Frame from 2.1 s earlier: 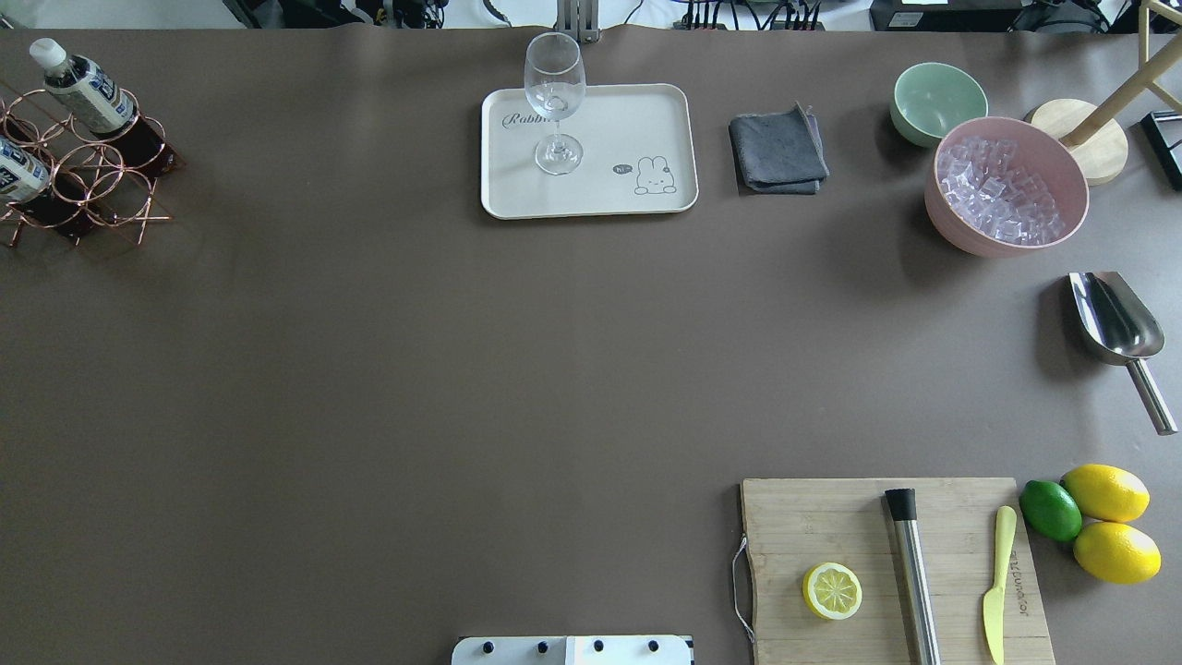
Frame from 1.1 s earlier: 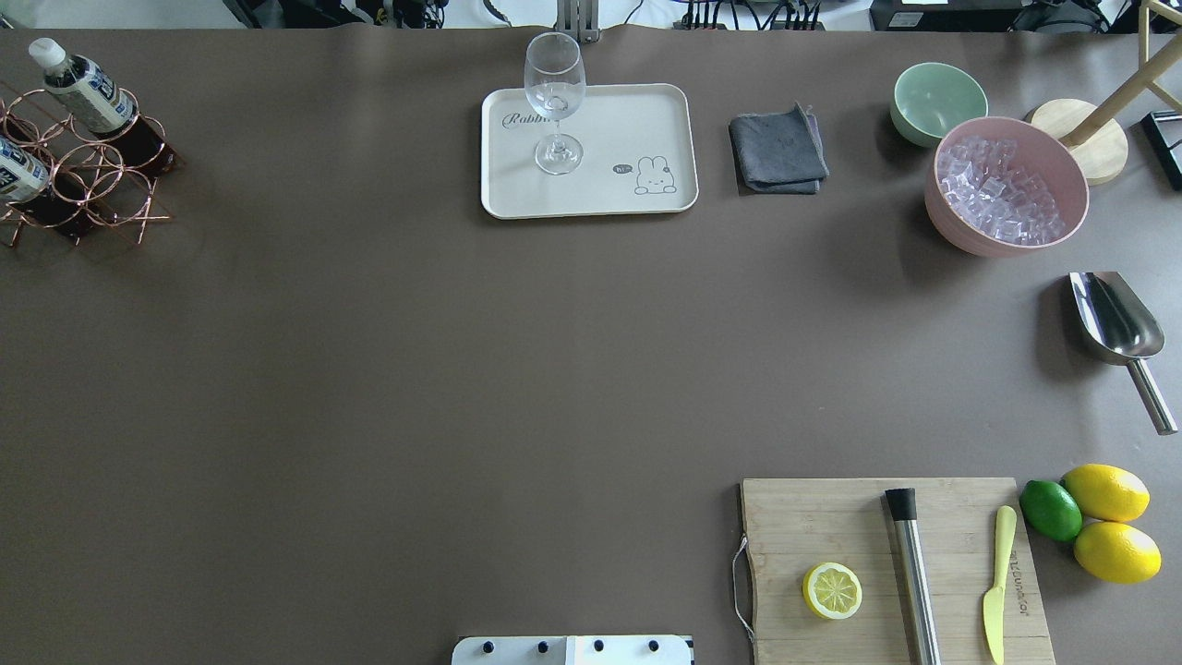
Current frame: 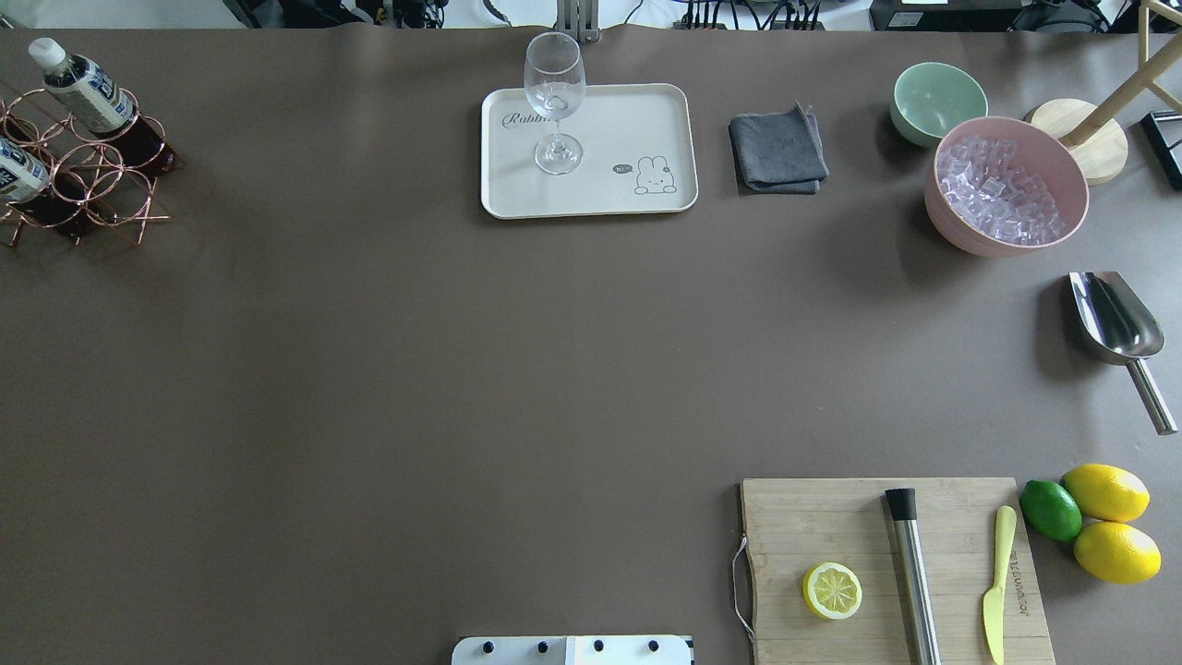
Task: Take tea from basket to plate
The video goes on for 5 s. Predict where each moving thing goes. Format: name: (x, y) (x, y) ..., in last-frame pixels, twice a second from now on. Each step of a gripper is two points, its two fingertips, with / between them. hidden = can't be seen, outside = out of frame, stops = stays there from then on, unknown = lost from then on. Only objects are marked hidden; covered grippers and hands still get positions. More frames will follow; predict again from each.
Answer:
copper wire basket: (65, 163) (67, 152) (69, 141) (111, 151) (218, 183) (361, 237) (494, 303) (556, 332) (576, 344) stops
tea bottle with white cap: (105, 109) (108, 95) (110, 81) (160, 86) (288, 119) (435, 183) (568, 250) (630, 281) (648, 293) stops
tea bottle with white cap: (31, 185) (32, 172) (33, 160) (79, 165) (203, 196) (355, 257) (491, 325) (555, 356) (574, 369) stops
tea bottle with white cap: hidden hidden hidden hidden (117, 135) (274, 195) (412, 261) (473, 287) (492, 297) stops
robot's left gripper: outside outside outside outside (65, 5)/(64, 28) (271, 84)/(271, 106) (447, 180)/(448, 202) (533, 229)/(534, 252) (546, 250)/(547, 272) stops
robot's right gripper: outside outside outside outside outside outside outside outside (1143, 190)/outside (926, 106)/(990, 81) (745, 166)/(802, 133)

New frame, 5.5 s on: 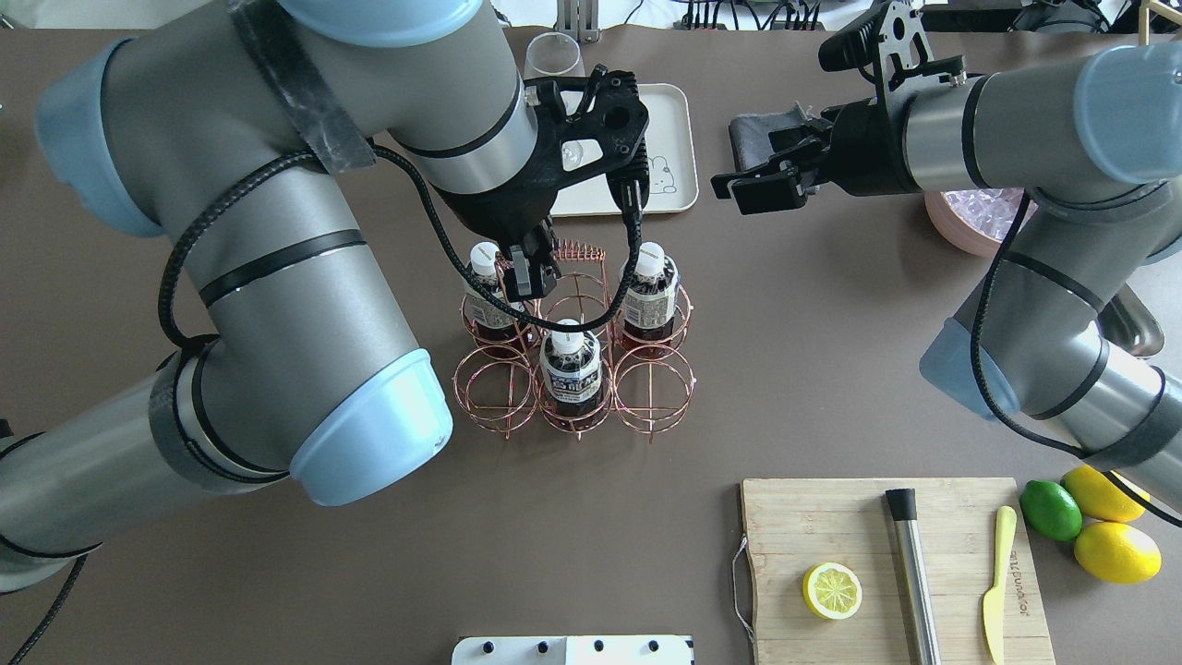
tea bottle with white cap: (648, 299) (648, 299) (648, 299) (648, 299) (648, 299) (648, 299) (652, 283) (660, 230) (682, 128) (728, 56) (683, 70)
robot's right gripper: (715, 186)/(767, 144) (672, 222)/(725, 174) (640, 269)/(694, 215) (625, 297)/(677, 240) (626, 290)/(674, 234) (623, 280)/(666, 229) (632, 253)/(651, 231) (632, 174)/(655, 153) (665, 42)/(692, 22) outside outside

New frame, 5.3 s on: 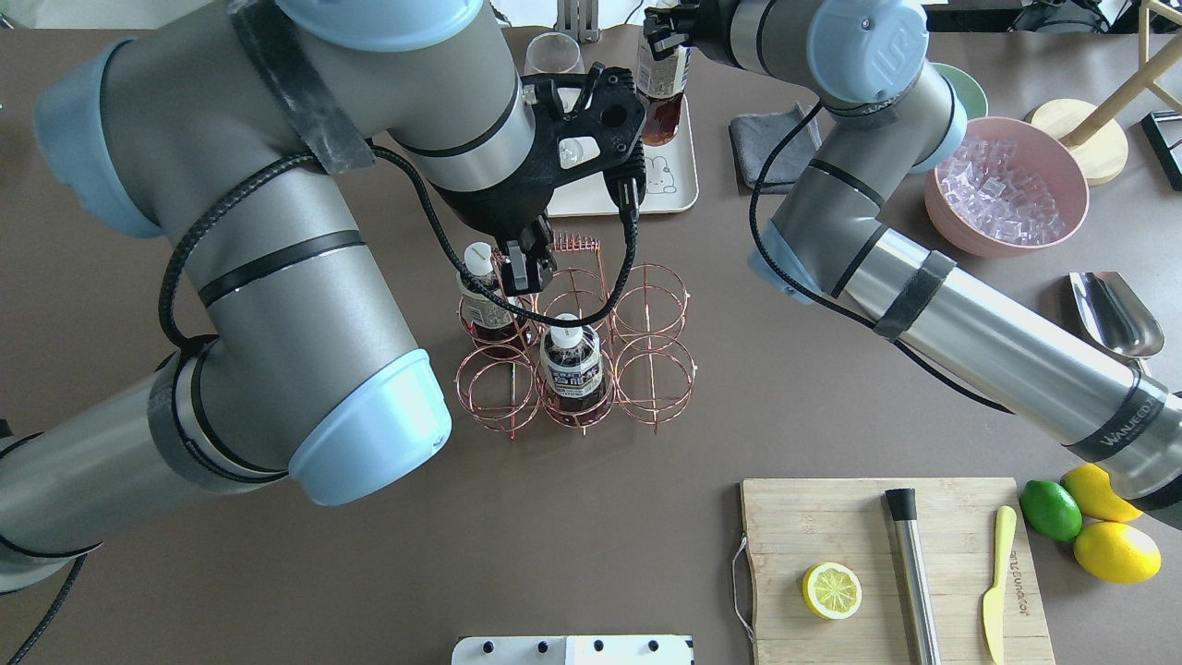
copper wire basket: (576, 342) (576, 342) (575, 338) (536, 285) (455, 221) (297, 158) (120, 123) (80, 132) (57, 147) (54, 164) (54, 163)
tea bottle with white cap: (659, 78) (645, 95) stops
tea bottle with white cap: (574, 369) (574, 369) (573, 366) (535, 311) (449, 244) (285, 174) (88, 133) (48, 151) (26, 173) (22, 194) (23, 193)
tea bottle with white cap: (489, 299) (489, 299) (488, 298) (447, 249) (365, 184) (209, 105) (31, 64) hidden hidden hidden hidden
robot's left gripper: (539, 246)/(541, 269) (539, 247)/(541, 269) (538, 242)/(540, 265) (497, 182)/(500, 205) (374, 73)/(376, 98) outside/(165, 2) outside outside outside outside outside
robot's right gripper: (652, 15)/(676, 3) (633, 35)/(656, 23) (633, 45)/(655, 34) (625, 49)/(660, 30) (603, 42)/(668, 15) outside (836, 33)/(919, 22) (1052, 131)/(1140, 119) outside outside outside

